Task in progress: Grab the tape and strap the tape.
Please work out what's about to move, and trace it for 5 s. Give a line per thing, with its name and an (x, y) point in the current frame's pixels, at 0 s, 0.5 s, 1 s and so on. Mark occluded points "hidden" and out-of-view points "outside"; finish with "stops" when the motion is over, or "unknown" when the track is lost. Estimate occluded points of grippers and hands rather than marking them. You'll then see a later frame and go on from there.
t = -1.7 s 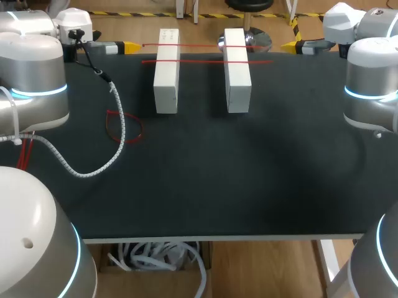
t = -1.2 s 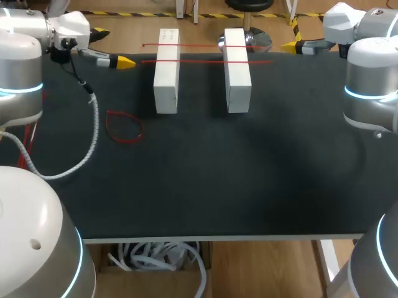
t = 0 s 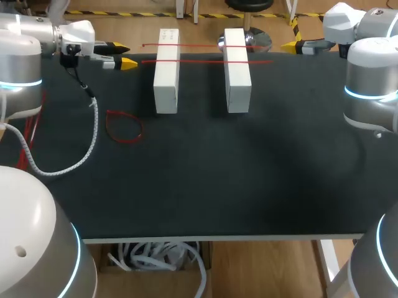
red zip tie: (207, 61) (207, 61) (207, 61) (207, 61) (207, 61) (207, 61) (207, 61) (207, 61) (207, 61) (207, 57) (206, 51)
robot's left gripper: (129, 56) (132, 59) (135, 58) (138, 59) (140, 62) (137, 63) (138, 62) (138, 63) (140, 61) stops

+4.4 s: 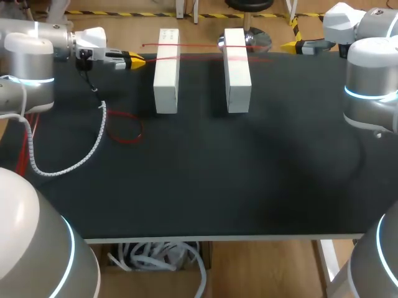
red zip tie: (207, 58) (207, 52) (202, 48) (197, 44) (193, 39) (189, 34) (188, 26) (189, 15) (190, 5) hidden hidden
robot's left gripper: (140, 60) (141, 60) (135, 52) (127, 34) (123, 31) (119, 25) (121, 18) (118, 10) (115, 1) outside outside

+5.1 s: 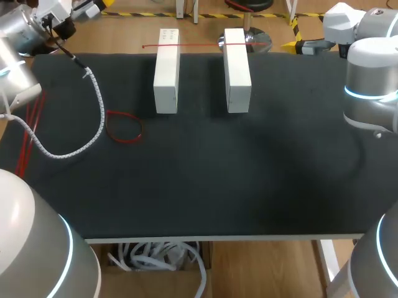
robot's right gripper: (302, 32) (302, 32) (302, 32) (302, 32) (306, 26) (307, 26) (298, 27) (299, 20) (295, 20) (297, 22) (283, 21)

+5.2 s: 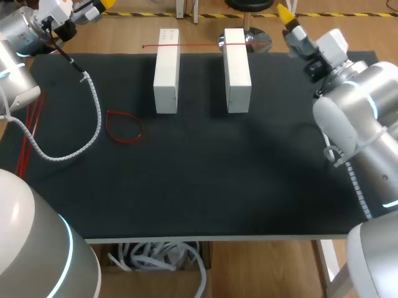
robot's right gripper: (281, 20) (273, 24) (270, 20) (270, 19) (274, 19) (265, 15) (257, 15) (255, 17) (258, 17) (257, 18) (261, 10)

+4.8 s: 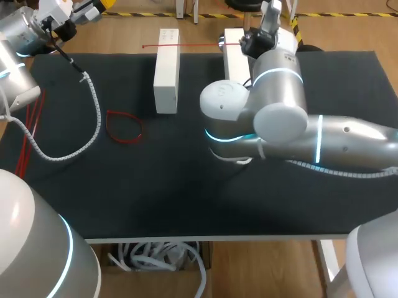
robot's right gripper: (260, 13) (258, 9) (259, 6) (258, 2) (258, 2) (255, 3) (257, 3) outside (257, 0) (248, 2) (245, 1)

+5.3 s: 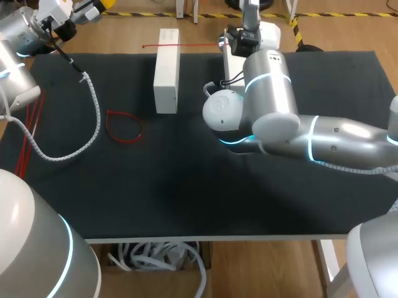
red zip tie: hidden hidden hidden hidden (196, 0) (196, 0) (196, 0) (195, 0) (191, 0) (185, 0) (183, 0)

